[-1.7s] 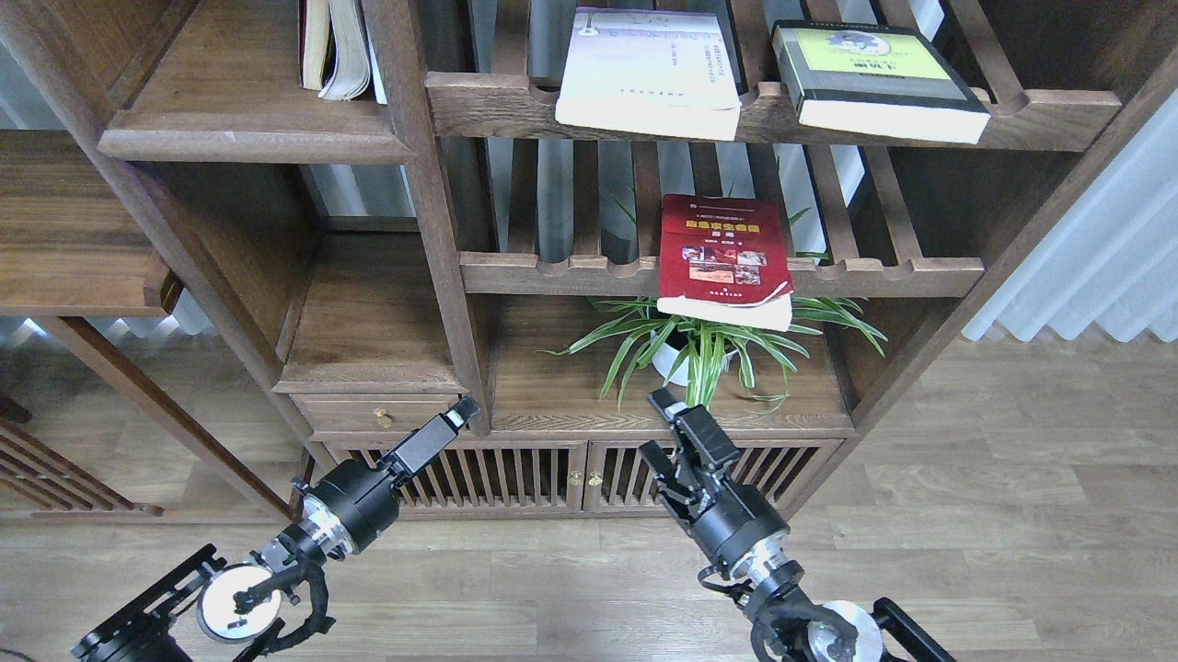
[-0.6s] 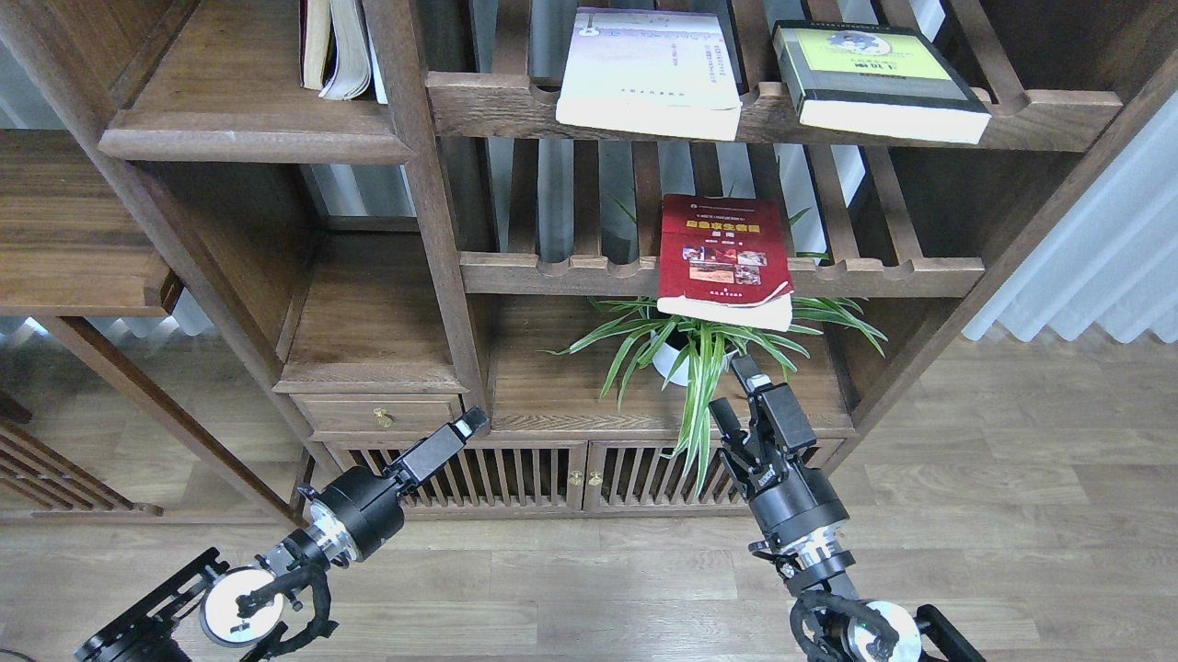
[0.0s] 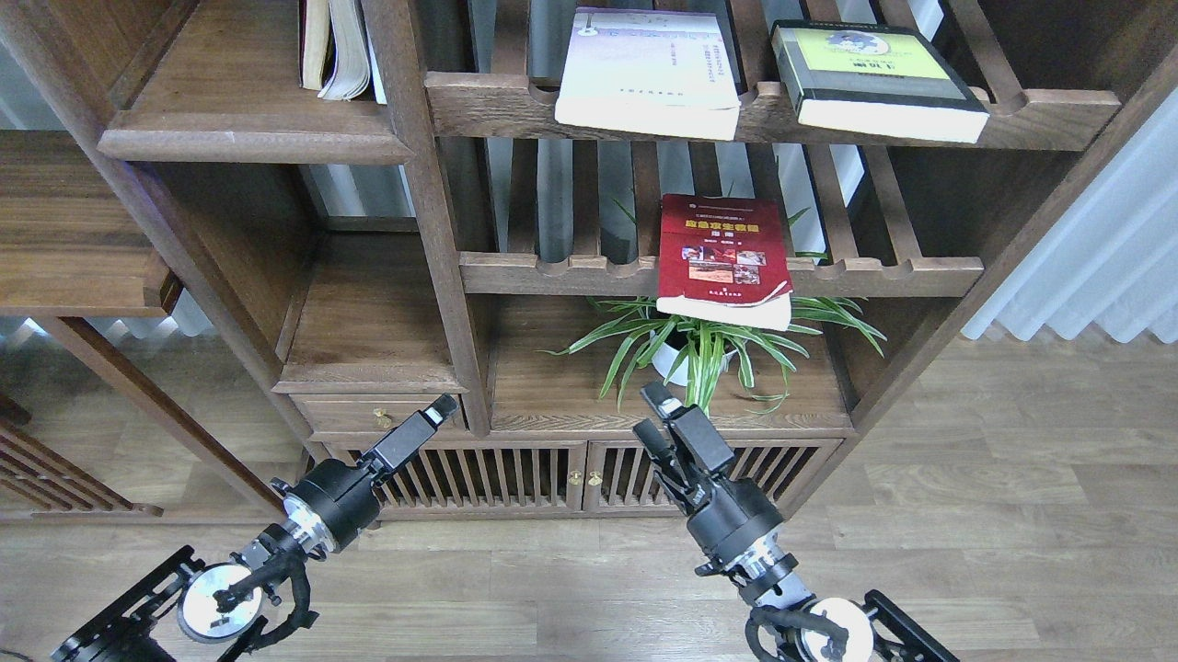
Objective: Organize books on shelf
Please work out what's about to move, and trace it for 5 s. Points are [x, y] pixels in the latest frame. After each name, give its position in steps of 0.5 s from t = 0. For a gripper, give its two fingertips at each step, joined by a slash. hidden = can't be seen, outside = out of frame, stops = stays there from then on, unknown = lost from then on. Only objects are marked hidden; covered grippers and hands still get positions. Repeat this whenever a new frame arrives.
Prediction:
red book: [725, 259] [725, 259] [725, 259] [725, 259] [719, 260] [651, 325] [595, 411] [590, 470] [591, 496] stops
robot's left gripper: [421, 387]/[471, 446] [384, 380]/[436, 438] [383, 379]/[435, 436] [386, 384]/[438, 442] [385, 387]/[436, 445] [377, 406]/[430, 463] [378, 449]/[429, 507] [311, 525]/[363, 576] [329, 532]/[379, 586] [341, 433]/[413, 463] [378, 503]/[446, 523]
robot's right gripper: [689, 387]/[622, 424] [688, 309]/[621, 341] [724, 289]/[659, 310] [743, 296]/[695, 305] [723, 278]/[720, 278] [631, 332]/[628, 333] [600, 446]/[597, 449] [602, 509]/[597, 514] [603, 521]/[598, 526] [608, 521]/[601, 527] [613, 515]/[606, 520]

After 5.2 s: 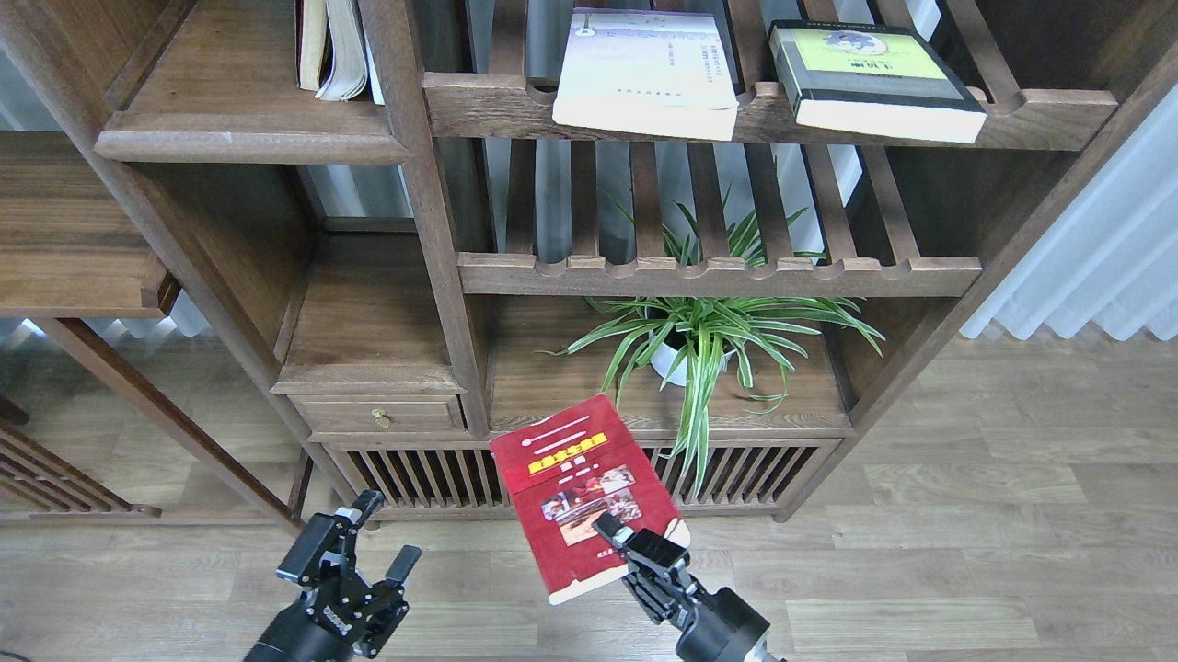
red book: [587, 498] [519, 540] [506, 553] [506, 555] [512, 564] [513, 565] [513, 563] [511, 567] [511, 574] [439, 560] [349, 463]
robot's left gripper: [376, 509]/[441, 528] [399, 547]/[454, 595] [400, 525]/[456, 571] [418, 524]/[471, 575] [453, 549]/[486, 589] [459, 545]/[486, 576] [464, 545]/[489, 573] [459, 557]/[464, 563] [456, 546]/[458, 550] [393, 535]/[396, 538] [295, 425]/[297, 428]
robot's right gripper: [599, 523]/[592, 529] [539, 565]/[533, 573] [530, 576]/[521, 588] [530, 577]/[521, 590] [531, 578]/[522, 591] [532, 580]/[523, 592] [533, 580]/[523, 593] [533, 583]/[523, 596] [560, 568]/[509, 647] [591, 553]/[541, 627] [623, 522]/[571, 588]

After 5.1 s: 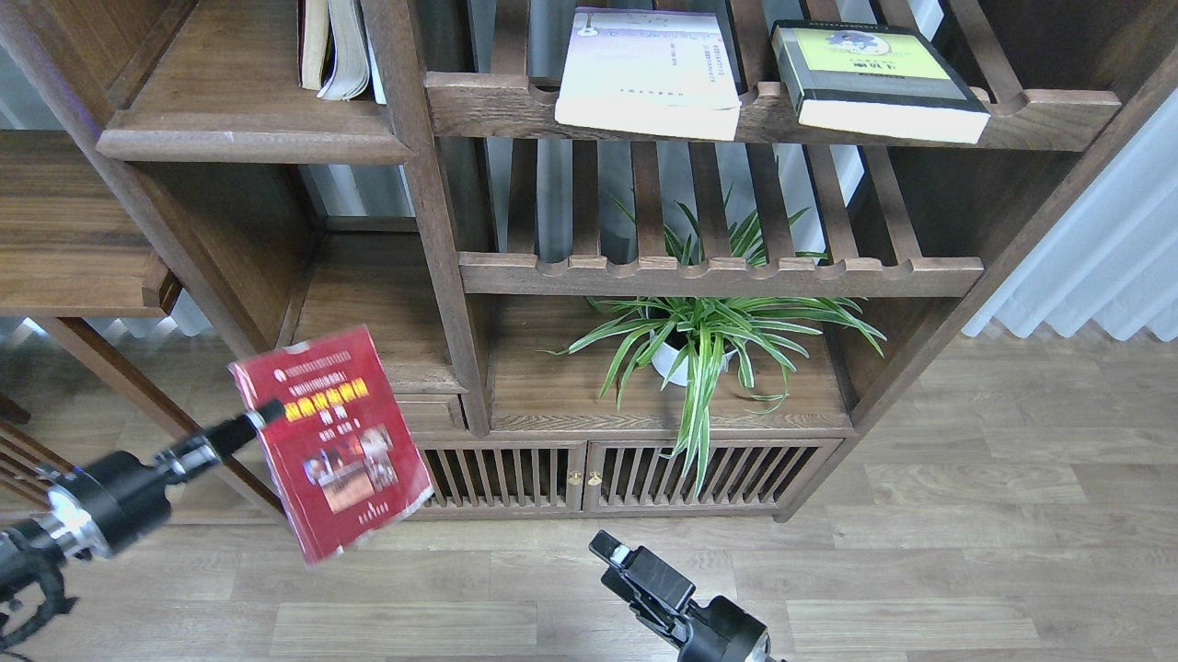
red book: [333, 443] [309, 295] [255, 142] [195, 52] [149, 7] [197, 2] [231, 0] [263, 0] [272, 34] [271, 48] [271, 48]
robot's left gripper: [278, 394]/[280, 398] [252, 251]/[257, 257] [140, 56]/[148, 63] outside outside outside outside outside outside outside [197, 81]/[278, 175]
robot's right gripper: [626, 525]/[575, 591] [634, 495]/[581, 555] [664, 472]/[610, 528] [674, 438]/[620, 493] [679, 432]/[623, 485] [672, 437]/[617, 491] [673, 437]/[618, 491] [672, 440]/[617, 494] [674, 445]/[619, 498] [679, 393]/[614, 441] [661, 298]/[587, 348]

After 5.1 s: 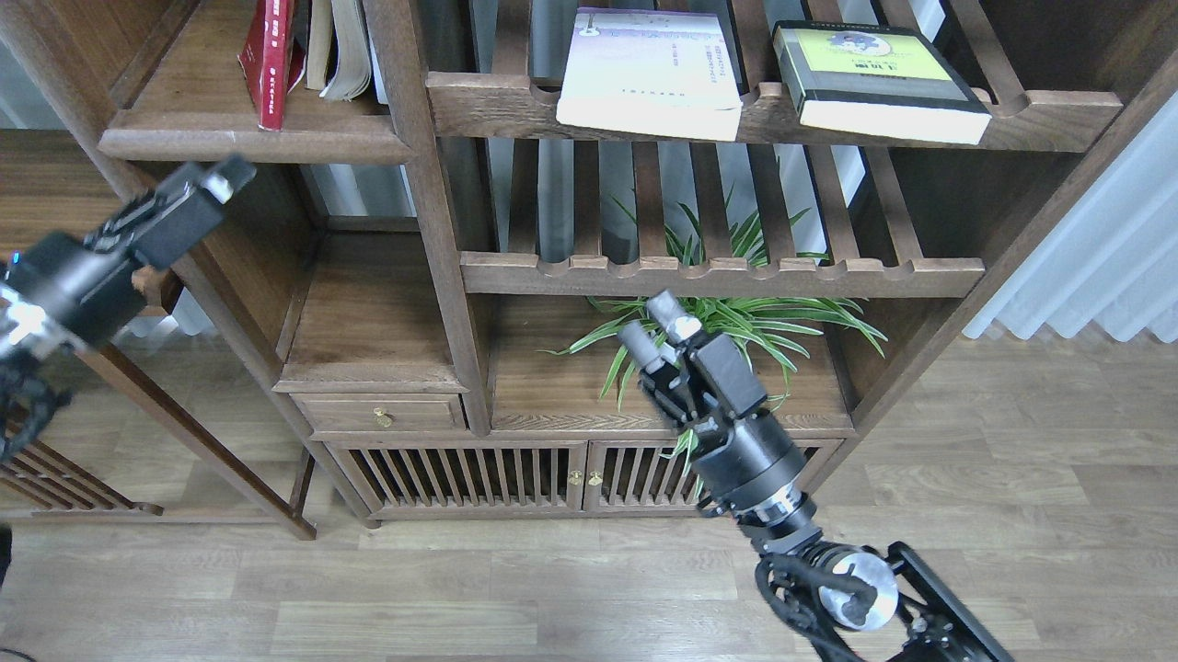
green and black book: [880, 81] [880, 81] [880, 81] [880, 79] [896, 72] [919, 67] [905, 196] [718, 353] [596, 450] [515, 565] [505, 582]
robot's left gripper: [190, 138]/[268, 224] [179, 220]/[253, 295] [181, 233]/[255, 306] [181, 238]/[254, 310] [174, 243]/[248, 314] [171, 262]/[244, 332] [174, 277]/[250, 343] [293, 370]/[368, 409] [380, 496]/[443, 537] [457, 556]/[491, 585] [479, 598]/[480, 599]
robot's right gripper: [671, 278]/[599, 324] [828, 128]/[732, 169] [872, 108]/[779, 143] [903, 79]/[824, 105] [916, 78]/[884, 84] [929, 93]/[926, 93] [947, 295]/[943, 295] [726, 437]/[723, 438] [623, 499]/[620, 501] [551, 609]/[548, 612] [578, 613]/outside

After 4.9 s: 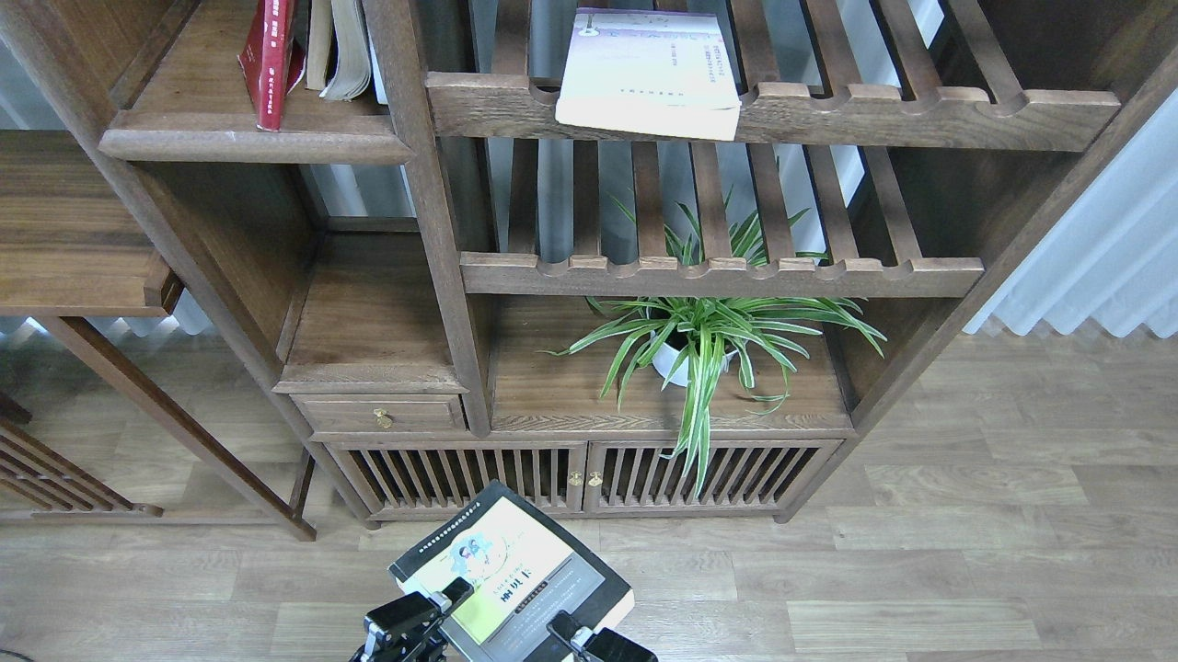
green and black book: [512, 583] [473, 576] [167, 361] hidden hidden hidden hidden [252, 4] [248, 26] [235, 46] [234, 48]
robot's left gripper: [480, 597]/[482, 598] [390, 568]/[390, 569] [117, 302]/[117, 302] outside outside outside outside outside outside outside [151, 209]/[215, 290]
robot's right gripper: [553, 629]/[548, 635] [638, 604]/outside [645, 585]/[589, 644] [650, 583]/[594, 642] [648, 562]/[592, 619] [646, 560]/[589, 618] [657, 535]/[599, 588] [672, 313]/[601, 362] [654, 198]/[574, 256] [652, 122]/[567, 182] [672, 107]/[587, 160]

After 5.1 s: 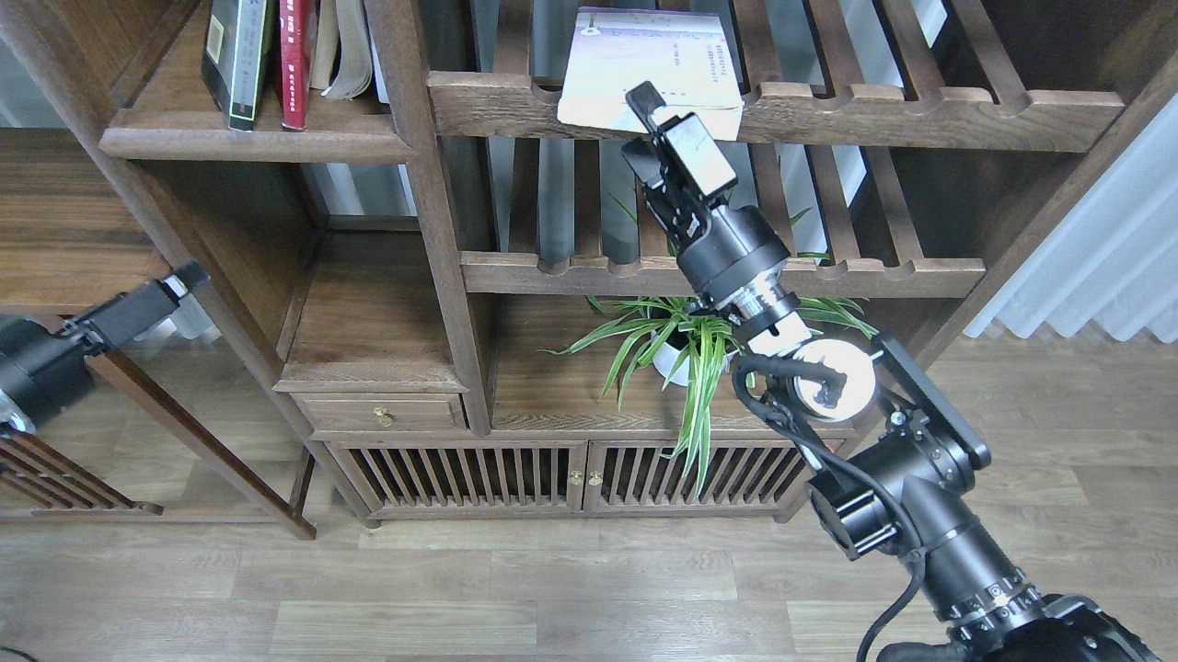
white and lavender book: [650, 74] [650, 74] [663, 66] [663, 152] [655, 404] [607, 441] [559, 477] [354, 276] [243, 92] [107, 0] hidden
robot's left gripper: [158, 229]/[220, 308] [171, 257]/[232, 332] [178, 271]/[238, 345] [211, 318]/[271, 386] [423, 393]/[487, 443] [465, 414]/[523, 453] [535, 439]/[535, 439] [345, 252]/[345, 252] outside outside outside
robot's right gripper: [674, 98]/[588, 151] [690, 68]/[617, 106] [684, 70]/[681, 71] [710, 247]/[708, 248] [666, 425]/[663, 426] [589, 470]/[586, 472] [615, 478]/[545, 539] [660, 474]/[593, 527] [662, 468]/[595, 519] [668, 463]/[601, 512] [668, 449]/[600, 499]

